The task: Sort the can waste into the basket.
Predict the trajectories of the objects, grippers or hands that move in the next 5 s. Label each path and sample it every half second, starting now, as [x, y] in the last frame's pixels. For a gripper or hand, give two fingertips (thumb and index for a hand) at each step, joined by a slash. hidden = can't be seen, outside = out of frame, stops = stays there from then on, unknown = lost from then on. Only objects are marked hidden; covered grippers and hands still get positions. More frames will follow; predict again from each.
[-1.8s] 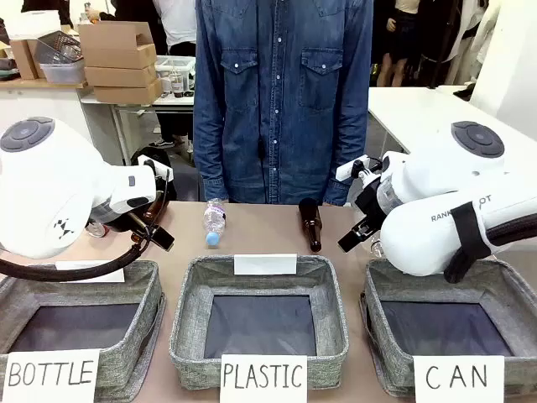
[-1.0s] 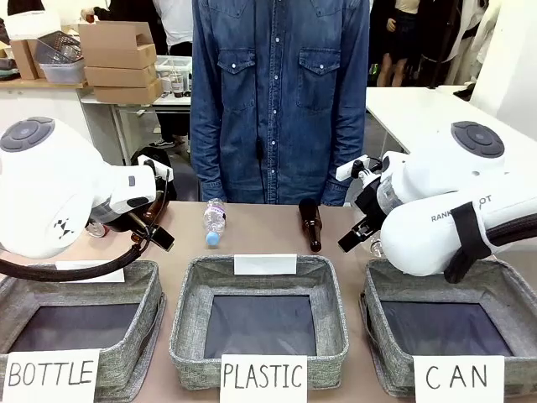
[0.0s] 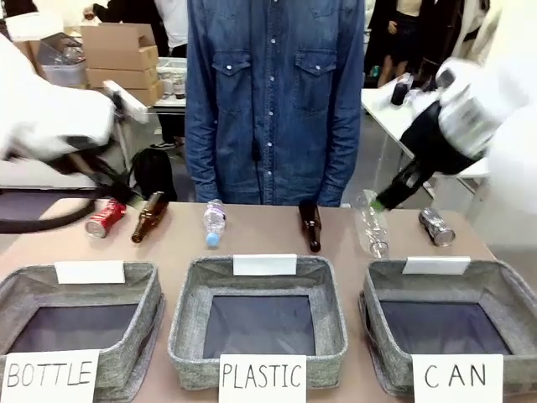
dark brown glass bottle: [310, 223] [310, 223] [310, 223] [310, 223] [310, 223] [301, 197] [278, 131] [261, 73] [265, 45] [268, 17] [204, 49]
hand on the left: outside outside outside outside outside outside outside outside outside [258, 13]/[279, 24] [221, 29]/[202, 38]
hand on the right: outside outside outside outside outside [296, 155]/[293, 173] [280, 104]/[266, 127] [269, 58]/[245, 85] [276, 30]/[253, 63] [283, 3]/[262, 41] [278, 147]/[264, 167]
robot's left gripper: [139, 206]/[113, 179] [137, 211]/[112, 184] [84, 205]/[76, 202] outside/[13, 148] outside/[18, 151] stops
robot's right gripper: [398, 180]/[371, 207] [426, 171]/[393, 197] [436, 205]/[418, 197] [534, 146]/outside [520, 158]/[535, 102] [508, 159]/[490, 122] outside/[514, 125] outside/[519, 129] [528, 163]/[484, 163] [490, 183]/[453, 184] [460, 210]/[429, 209]

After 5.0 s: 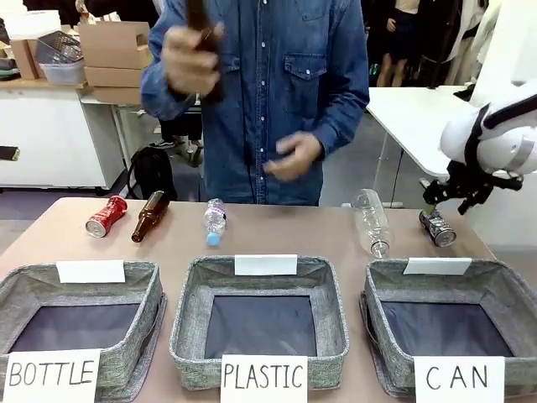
black can: [437, 226] [437, 226] [438, 226] [439, 226] [440, 225] [454, 210] [490, 186] [487, 234] [492, 245] [438, 300] [434, 323]
dark brown glass bottle: [204, 49] [89, 303] [75, 313] [61, 323] [51, 330] stops
small plastic bottle with blue cap: [214, 222] [214, 222] [214, 222] [214, 222] [214, 222] [214, 222] [214, 222] [214, 222] [214, 222] [219, 203] [241, 50]
hand on the left: [221, 29]/[202, 38] [106, 290]/[72, 320] [147, 252]/[125, 273] [189, 213]/[179, 226] [207, 195]/[202, 203] [196, 203]/[190, 211] [201, 203]/[194, 212] [218, 201]/[211, 210] [224, 190]/[214, 202] [231, 187]/[211, 203] [257, 60]/[227, 47]
hand on the right: [278, 147]/[264, 167] [310, 203]/[319, 208] [308, 204]/[317, 209] [307, 204]/[315, 210] [301, 204]/[308, 210] [295, 203]/[302, 210] [302, 205]/[309, 212] outside outside outside outside
robot's right gripper: [460, 210]/[429, 209] [455, 224]/[424, 222] [449, 225]/[424, 224] [439, 228]/[433, 228] [442, 228]/[429, 228] [446, 213]/[433, 213] [486, 185]/[472, 188] [473, 234]/[475, 244] [482, 247]/[490, 258] [481, 234]/[500, 257] [482, 230]/[501, 255]

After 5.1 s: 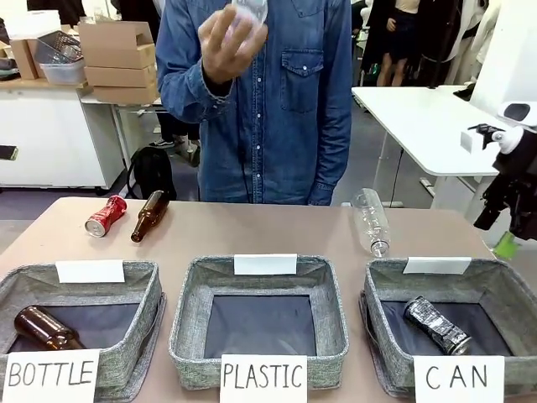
small plastic bottle with blue cap: [246, 13] [242, 130] [239, 246] [236, 319] [236, 325] stops
hand on the left: [263, 29]/[232, 8] [258, 135]/[231, 130] [253, 241]/[231, 252] [250, 288]/[237, 311] [244, 232]/[240, 250] [219, 196]/[215, 204] outside outside outside [218, 187]/[214, 199] [172, 204]/[149, 213]
robot's left gripper: outside/[15, 152] outside/[15, 152] outside/[15, 152] outside/[15, 152] outside/[15, 152] outside/[15, 152] outside/[16, 152] [47, 179]/[27, 178] [50, 203]/[23, 189] [50, 206]/[24, 191] [20, 185]/[5, 177]
robot's right gripper: [481, 229]/[499, 253] [473, 188]/[474, 174] [474, 136]/[490, 82] [472, 146]/[485, 97] stops

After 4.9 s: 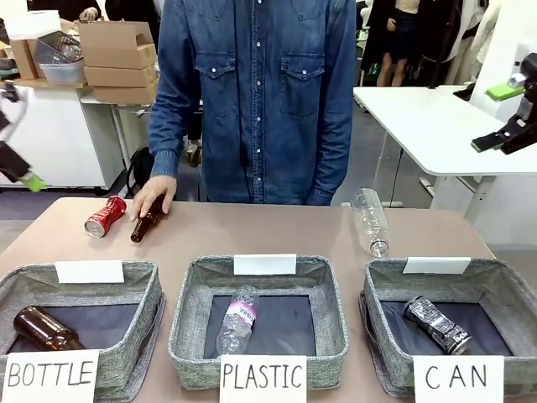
amber glass bottle: [150, 215] [192, 190] [208, 114] [197, 104] [129, 254] [98, 317] [87, 318] stops
hand on the left: [165, 211]/[142, 216] [200, 175]/[178, 200] [202, 112]/[201, 121] [189, 100]/[190, 109] [140, 229]/[124, 258] [114, 292]/[114, 315] [175, 220]/[173, 238] outside outside outside outside
robot's left gripper: [38, 189]/[20, 180] outside outside [65, 181]/[59, 182] outside outside outside [56, 170]/[31, 169] [110, 202]/[84, 198] [114, 216]/[88, 212] [112, 220]/[103, 219]

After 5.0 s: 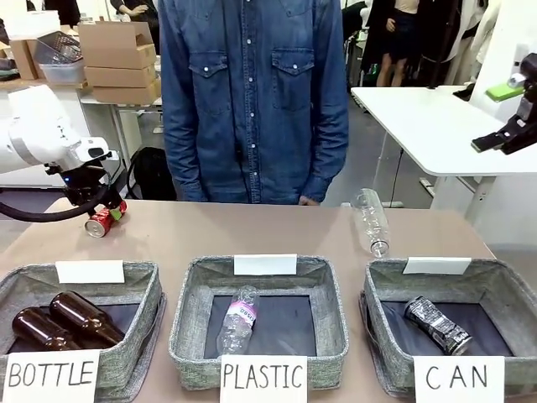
red can: [106, 217] [104, 217] [100, 209] [34, 178] [22, 203] [34, 233] [87, 232] [139, 231] [231, 236] [394, 254] [468, 264]
small plastic bottle with blue cap: [237, 324] [237, 324] [237, 324] [237, 324] [237, 324] [236, 324] [229, 323] [223, 322] [217, 321] stops
large clear plastic bottle: [371, 222] [371, 222] [331, 198] [266, 70] [254, 157] [256, 274] [262, 290] [267, 307] [272, 321] stops
hand on the right: [300, 203]/[308, 211] [344, 190]/[368, 197] [313, 172]/[344, 197] [287, 71]/[281, 90] [267, 138]/[272, 154] [254, 223]/[277, 237] [263, 211]/[281, 223] [272, 199]/[285, 209] [294, 204]/[302, 210] [292, 203]/[300, 210] outside
robot's left gripper: [112, 220]/[103, 219] [109, 219]/[107, 219] [108, 212]/[98, 212] [52, 180]/[43, 180] outside [26, 252]/[42, 235] [35, 248]/[52, 232] [35, 250]/[53, 234] [219, 250]/[230, 230] [399, 270]/[404, 252] [471, 280]/[472, 263]
robot's right gripper: [475, 146]/[488, 98] [475, 146]/[488, 98] [475, 146]/[488, 98] [476, 146]/[488, 97] [476, 146]/[488, 98] [476, 146]/[488, 98] [476, 146]/[488, 98] [476, 146]/[489, 98] outside outside outside

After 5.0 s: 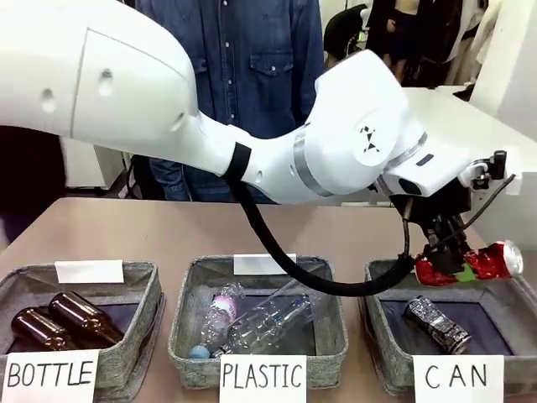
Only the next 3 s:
red can: [468, 264] [458, 280] [453, 348] stops
black can: [437, 326] [437, 326] [459, 317] stops
robot's left gripper: [471, 280]/[472, 263] [463, 285]/[467, 250] [461, 279]/[465, 240] [392, 254]/[401, 222] [236, 202]/[225, 194] [130, 135]/[127, 170] [95, 105]/[105, 151]
robot's right gripper: outside outside outside outside outside [407, 159]/[414, 114] [395, 131]/[404, 79]

